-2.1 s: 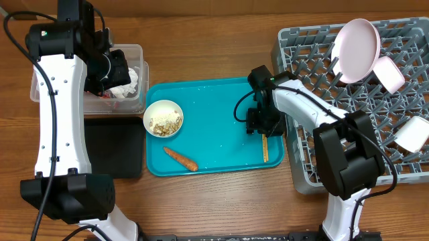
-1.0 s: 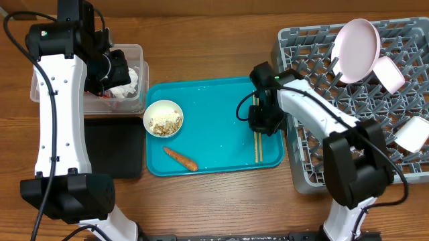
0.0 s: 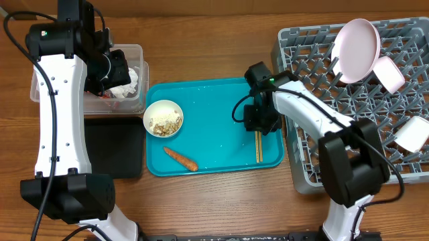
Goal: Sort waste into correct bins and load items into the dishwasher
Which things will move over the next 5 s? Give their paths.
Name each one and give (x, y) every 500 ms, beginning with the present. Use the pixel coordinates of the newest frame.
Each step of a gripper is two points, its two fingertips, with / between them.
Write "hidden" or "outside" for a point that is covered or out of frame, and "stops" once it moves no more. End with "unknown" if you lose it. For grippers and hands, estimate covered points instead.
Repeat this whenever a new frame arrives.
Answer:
wooden chopstick: (256, 127) (256, 127) (255, 127) (255, 128) (273, 125) (296, 122) (310, 120) hidden hidden hidden hidden
robot's right gripper: (250, 131)/(261, 131) (248, 133)/(259, 133) (249, 136)/(259, 136) (256, 136)/(256, 136) (271, 115)/(271, 115) (314, 117)/(314, 117) (305, 128)/(317, 127) (292, 99)/(311, 99) (253, 121)/(270, 118) (255, 133)/(270, 130) (264, 134)/(264, 134)

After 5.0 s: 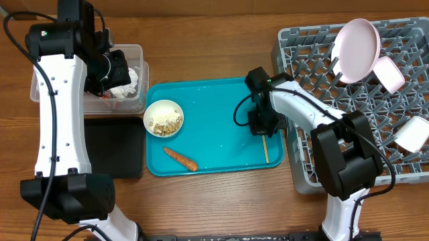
wooden chopstick: (262, 127) (273, 121) (313, 97) hidden hidden hidden hidden hidden hidden hidden hidden
robot's left gripper: (116, 86)/(131, 81) (116, 86)/(131, 81) (116, 86)/(131, 81) (116, 86)/(131, 81) (116, 86)/(131, 81) (157, 95)/(173, 94) (160, 123)/(176, 122) (170, 107)/(200, 102) (169, 108)/(193, 101) (181, 113)/(196, 108) (188, 113)/(192, 112)
robot's right gripper: (264, 134)/(264, 134) (266, 121)/(266, 121) (314, 110)/(314, 110) (301, 125)/(312, 124) (299, 112)/(317, 111) (291, 92)/(316, 89) (309, 102)/(338, 103) (313, 100)/(342, 102) stops

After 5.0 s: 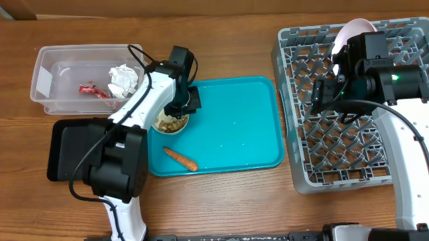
white bowl: (170, 116) (174, 116) (173, 119) (171, 123) (163, 127) (149, 129) (130, 131) (125, 128) (123, 133) (119, 134) (116, 132)
rice and food scraps: (172, 120) (175, 121) (174, 125) (172, 128) (165, 132) (150, 134) (130, 136) (120, 136) (117, 149) (116, 156) (116, 156)
robot's left gripper: (188, 113)/(192, 112) (192, 118)/(195, 117) (192, 123)/(195, 123) (191, 124)/(191, 124) (183, 129)/(183, 129) (162, 125)/(162, 125) (148, 123)/(148, 123) (134, 118)/(134, 118) (131, 128)/(131, 127) (118, 127)/(118, 127) (116, 123)/(116, 123)

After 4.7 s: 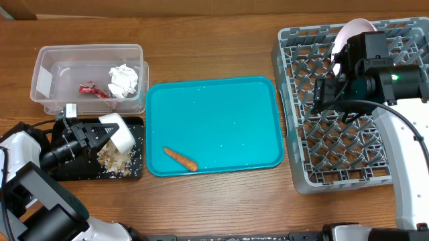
white bowl: (117, 133) (115, 131) (116, 131) (115, 130) (115, 128) (127, 125) (174, 114) (212, 105) stops
robot's left gripper: (118, 125)/(118, 125) (116, 123)/(116, 123) (113, 121)/(113, 121) (115, 122)/(115, 122) (113, 119)/(113, 119) (117, 121)/(117, 120) (188, 103)/(188, 103) (231, 113)/(231, 113) (221, 114)/(229, 116) (199, 105)/(214, 108) (119, 105)/(137, 96)
robot's right gripper: (315, 99)/(345, 101) (315, 99)/(345, 101) (315, 99)/(345, 101) (315, 99)/(345, 101) (315, 99)/(345, 101) (315, 99)/(345, 101) (315, 99)/(345, 101) (315, 99)/(345, 101) (315, 99)/(345, 101) (296, 82)/(326, 84) (234, 99)/(258, 93)

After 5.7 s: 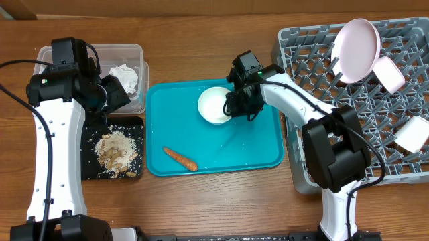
white bowl: (216, 105) (235, 108) hidden (356, 48) (340, 60) (322, 75) (320, 78) hidden (316, 82) stops
robot's left gripper: (110, 109)/(127, 98) (110, 109)/(127, 98) (109, 107)/(127, 96) (109, 105)/(127, 94) (108, 105)/(127, 93) (108, 104)/(127, 93) (108, 104)/(127, 93) (122, 108)/(142, 97) (168, 154)/(196, 139) (171, 170)/(195, 156) (169, 166)/(193, 153)
robot's right gripper: (230, 113)/(238, 111) (256, 106)/(256, 106) (354, 43)/(354, 43) (367, 58)/(367, 58) (355, 67)/(355, 67) (318, 92)/(342, 87) (314, 79)/(348, 83) (277, 85)/(313, 81) (274, 89)/(307, 85) (278, 89)/(312, 87) (278, 89)/(312, 87)

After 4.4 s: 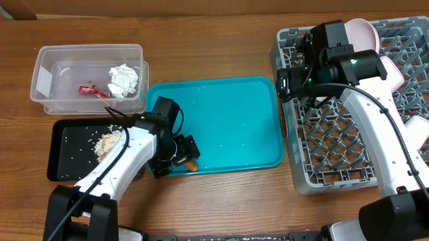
carrot: (181, 159) (181, 159) (179, 156) (162, 148) (113, 141) (98, 151) (90, 155) (90, 155) (90, 155) hidden hidden
robot's left gripper: (170, 173)/(196, 158) (169, 167)/(193, 153) (181, 159)/(183, 158) (166, 144)/(169, 143) (99, 141)/(101, 139) (88, 154)/(90, 152) (87, 161)/(95, 150) (75, 130)/(90, 114) (113, 143)/(145, 132) (99, 153)/(138, 143) (93, 165)/(134, 156)
robot's right gripper: (278, 89)/(312, 86) (278, 89)/(312, 87) (278, 89)/(312, 87) (278, 89)/(312, 87) (278, 89)/(312, 87) (278, 89)/(312, 87) (278, 89)/(312, 87) (275, 79)/(309, 78) (282, 95)/(314, 99) (295, 93)/(328, 96) (304, 116)/(338, 118)

